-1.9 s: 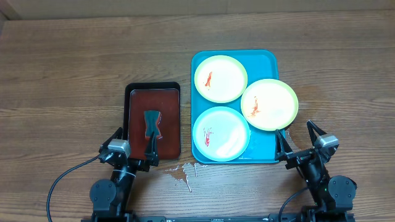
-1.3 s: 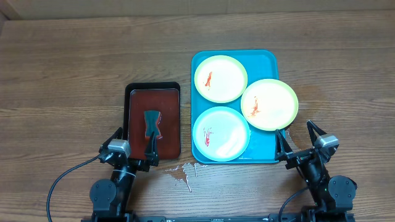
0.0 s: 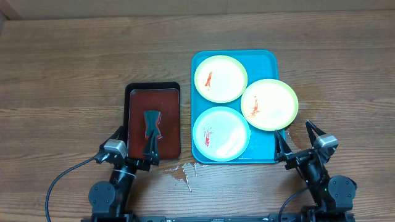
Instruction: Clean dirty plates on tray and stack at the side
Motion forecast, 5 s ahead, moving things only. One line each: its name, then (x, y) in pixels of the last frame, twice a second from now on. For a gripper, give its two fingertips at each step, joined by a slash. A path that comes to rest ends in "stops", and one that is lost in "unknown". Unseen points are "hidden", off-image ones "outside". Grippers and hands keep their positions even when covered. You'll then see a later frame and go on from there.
green and red sponge: (152, 125) (152, 125) (152, 125) (152, 125) (152, 125) (152, 125) (153, 125) (153, 126) (153, 128) (152, 116) (167, 115)
robot's left gripper: (124, 127)/(153, 131) (121, 128)/(151, 130) (121, 125)/(151, 116) (132, 129)/(160, 120) (132, 130)/(159, 123) (138, 129)/(160, 124) (147, 129)/(158, 126) (153, 130)/(155, 130) (154, 129)/(154, 129) (152, 115)/(152, 115) (159, 112)/(159, 112)
robot's right gripper: (276, 131)/(305, 123) (281, 130)/(312, 122) (271, 111)/(297, 107) (249, 126)/(275, 130) (248, 135)/(253, 135) (251, 128)/(251, 128) (251, 128)/(251, 128) (252, 129)/(252, 129) stops

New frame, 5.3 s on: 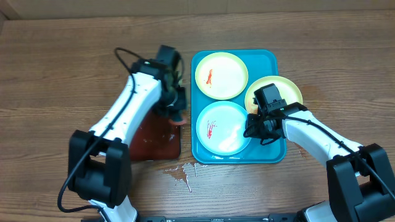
green and red sponge: (177, 114) (194, 121) (212, 128) (208, 128) (218, 135) (208, 130) (219, 128) (210, 137) (184, 124) (158, 111) (151, 126)
robot's left gripper: (179, 111)/(179, 111) (221, 118)/(221, 118) (210, 126)/(210, 126) (209, 124)/(209, 124) (217, 139)/(217, 139) (200, 127)/(200, 127) (229, 128)/(229, 128) (208, 136)/(208, 136) (203, 126)/(203, 126) (162, 105)/(162, 105) (145, 132)/(146, 132)

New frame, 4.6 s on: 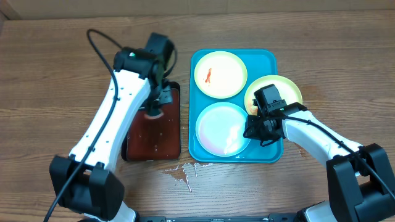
light blue plate: (223, 129) (224, 130) (201, 117) (170, 110) (165, 116) (164, 107) (162, 105) (160, 105) (161, 104) (187, 82) (290, 76)
green and red sponge: (153, 108) (151, 131) (150, 133) (149, 132) (149, 132) hidden hidden hidden hidden (149, 132) (149, 132)
robot's left gripper: (151, 105)/(152, 105) (145, 133)/(148, 132) (130, 113)/(148, 106) (100, 98)/(131, 80) (93, 106)/(126, 87) stops
robot's right gripper: (252, 134)/(252, 134) (252, 134)/(252, 134) (250, 118)/(250, 118) (198, 100)/(198, 100) (193, 109)/(193, 109) (193, 102)/(193, 102) (189, 105)/(189, 105) (190, 104)/(190, 104) (190, 103)/(190, 103) (210, 91)/(210, 91) (343, 78)/(343, 78)

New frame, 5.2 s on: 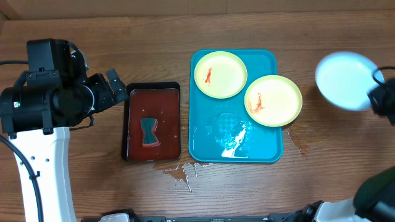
light blue plate: (349, 81) (324, 108) (314, 119) (311, 118) stops
yellow plate: (273, 101) (273, 101) (272, 101) (272, 101) (278, 105) (270, 106) (257, 106) (242, 116) (236, 122) (231, 128) (231, 128)
robot's left gripper: (92, 106)/(124, 88) (92, 106)/(124, 88) (92, 106)/(124, 88) (92, 106)/(124, 88) (92, 106)/(124, 88) (92, 106)/(124, 88) (92, 106)/(124, 88) (92, 106)/(124, 88) (104, 105)/(135, 92) (130, 131)/(153, 123) (141, 143)/(156, 138)
robot's right gripper: (372, 107)/(372, 107) (344, 143)/(344, 143) (317, 132)/(335, 150) (298, 95)/(308, 102) (293, 110)/(302, 115) (303, 102)/(315, 107) (300, 109)/(300, 109) (260, 128)/(260, 128) (252, 125)/(267, 129) (251, 115)/(271, 120) (251, 116)/(270, 121)

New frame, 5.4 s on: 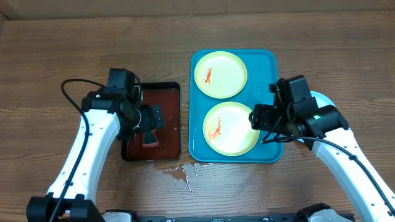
green and red sponge: (149, 132) (149, 132) (150, 134) (151, 136) (148, 143) (141, 115) (141, 114) (169, 107) (222, 122) (211, 128) (214, 132)
robot's left gripper: (134, 131)/(161, 122) (141, 138)/(160, 133) (149, 139)/(149, 139) (140, 139)/(155, 134) (147, 139)/(148, 139) (140, 109)/(140, 109) (140, 108)/(140, 108) (171, 100)/(171, 100) (222, 116)/(222, 116) (209, 125)/(209, 124) (215, 118)/(215, 118)
robot's right gripper: (251, 118)/(270, 122) (252, 120)/(271, 124) (252, 120)/(271, 124) (252, 120)/(271, 124) (256, 121)/(273, 125) (253, 123)/(269, 126) (253, 128)/(260, 128) (252, 128)/(253, 128) stops

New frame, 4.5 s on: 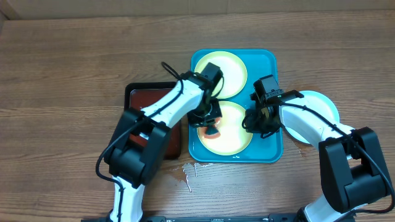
yellow plate: (225, 128) (225, 128) (225, 128) (224, 128) (223, 128) (223, 128) (223, 128) (223, 128) (228, 131) (208, 112) (169, 106)
green and red sponge: (211, 128) (214, 132) (216, 136) (215, 125) (220, 133) (211, 136) (181, 119) (150, 131) (146, 134) stops
robot's left gripper: (209, 125)/(209, 124) (215, 118)/(215, 118) (218, 133)/(218, 133) (202, 124)/(202, 124) (231, 129)/(231, 129) (206, 134)/(206, 134) (189, 110)/(189, 110) (137, 124)/(138, 124) (136, 133)/(149, 128) (93, 95)/(124, 77) (86, 98)/(117, 78)
robot's right gripper: (252, 129)/(252, 129) (252, 130)/(252, 130) (252, 130)/(252, 130) (251, 130)/(251, 130) (251, 130)/(251, 131) (251, 131)/(251, 131) (251, 131)/(251, 131) (250, 130)/(251, 130) (252, 133)/(252, 133) (245, 106)/(245, 106) (193, 98)/(193, 98)

